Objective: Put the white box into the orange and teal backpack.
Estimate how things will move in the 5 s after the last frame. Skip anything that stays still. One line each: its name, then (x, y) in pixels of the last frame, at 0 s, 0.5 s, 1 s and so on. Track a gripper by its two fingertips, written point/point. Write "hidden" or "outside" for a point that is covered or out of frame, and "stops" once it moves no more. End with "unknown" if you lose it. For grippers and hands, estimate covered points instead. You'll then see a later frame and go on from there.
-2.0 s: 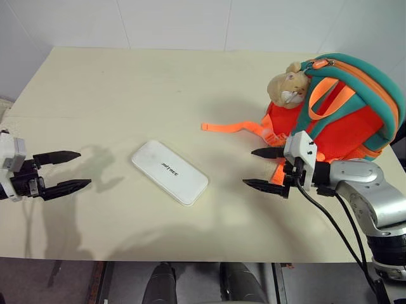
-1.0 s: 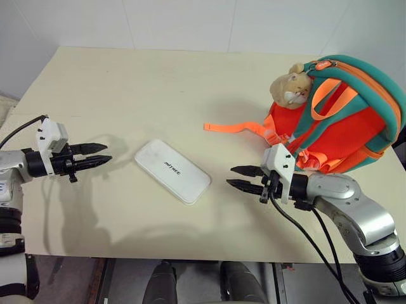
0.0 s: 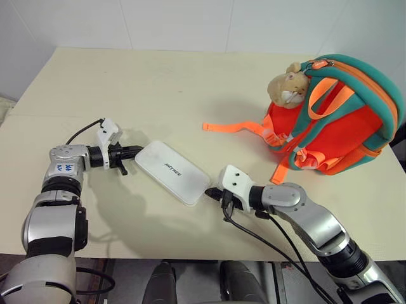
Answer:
white box: (173, 173) (176, 181) (180, 187) (179, 195) (178, 201) stops
left gripper: (143, 148)/(143, 151) (139, 165)/(139, 169) (139, 176)/(140, 181) (135, 175)/(137, 187) (123, 177)/(132, 196) (112, 197)/(120, 212) (125, 201)/(132, 209) (140, 193)/(146, 200) (140, 193)/(147, 199) (128, 199)/(136, 204) (137, 199)/(147, 203)
right gripper: (206, 191)/(205, 193) (215, 187)/(214, 190) (226, 179)/(225, 186) (234, 170)/(230, 188) (246, 159)/(240, 188) (242, 164)/(238, 192) (233, 167)/(229, 195) (229, 167)/(224, 196) (226, 167)/(224, 196) stops

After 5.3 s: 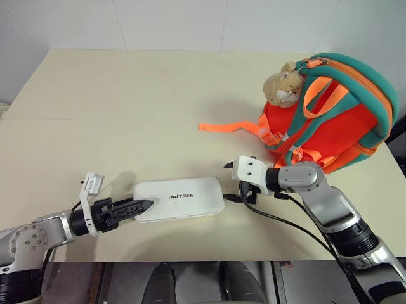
white box: (179, 199) (177, 187) (174, 173) (172, 163) (174, 162) (177, 160) (170, 150) (146, 137) (135, 130) (124, 123) (124, 132)
orange and teal backpack: (332, 114) (333, 114) (334, 114) (336, 115) (337, 115) (336, 115) (332, 113) (320, 118) (289, 141) (259, 165) (257, 166)
beige plush keychain: (283, 87) (284, 87) (285, 87) (287, 88) (289, 89) (288, 86) (283, 83) (268, 95) (238, 133) (209, 171) (212, 178)
left gripper: (143, 199)/(154, 202) (140, 189)/(150, 190) (136, 177)/(144, 176) (134, 170)/(141, 166) (137, 170)/(144, 166) (140, 169)/(147, 165) (133, 161)/(140, 157) (111, 150)/(117, 144) (99, 143)/(105, 137) (88, 137)/(94, 130) (84, 143)/(90, 138)
right gripper: (223, 167)/(222, 196) (229, 165)/(225, 193) (235, 161)/(228, 189) (267, 154)/(252, 178) (312, 136)/(286, 151) (305, 120)/(282, 123) (283, 115)/(275, 113) (264, 119)/(261, 123) (249, 162)/(249, 169) (235, 205)/(237, 215) (239, 211)/(241, 219)

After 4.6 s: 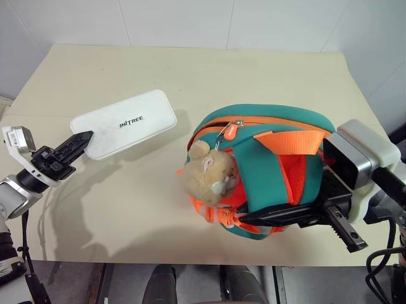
white box: (124, 124) (124, 134) (108, 132) (122, 137) (148, 143) (169, 149) (217, 149) hidden hidden hidden hidden
orange and teal backpack: (259, 167) (256, 165) (254, 164) (252, 160) (252, 159) (251, 158) (248, 155) (249, 155) (246, 155) (243, 154) (242, 153)
beige plush keychain: (209, 174) (213, 179) (216, 182) (214, 179) (214, 178) (214, 180) (209, 174) (205, 170) (205, 174) (200, 172) (197, 169)
left gripper: (88, 137)/(93, 131) (83, 144)/(89, 140) (54, 140)/(65, 141) (59, 132)/(75, 144) (86, 131)/(102, 150) (113, 136)/(125, 155) (176, 136)/(180, 153) (214, 139)/(214, 157) (212, 135)/(209, 164) (189, 128)/(192, 159) (163, 108)/(175, 142)
right gripper: (237, 209)/(239, 219) (240, 212)/(241, 219) (242, 205)/(244, 211) (239, 199)/(240, 204) (237, 197)/(237, 201) (236, 195)/(236, 199) (231, 192)/(231, 196) (228, 192)/(228, 196) (227, 193)/(227, 197) (223, 192)/(223, 195) (220, 189)/(220, 193)

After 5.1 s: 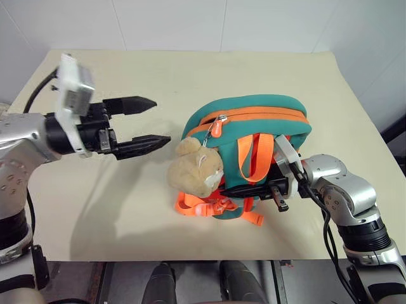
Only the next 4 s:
orange and teal backpack: (242, 153) (242, 152) (242, 151) (242, 151) (241, 153) (237, 154) (230, 153) stops
beige plush keychain: (196, 168) (196, 167) (197, 164) (197, 161) (189, 162) (150, 162) (125, 167) (142, 176) (155, 181)
left gripper: (157, 104)/(171, 138) (165, 124)/(177, 158) (179, 138)/(194, 176) (192, 141)/(207, 172) (182, 141)/(196, 161) (142, 141)/(156, 157) (119, 148)/(131, 163) (139, 162)/(146, 174) (154, 167)/(160, 177)

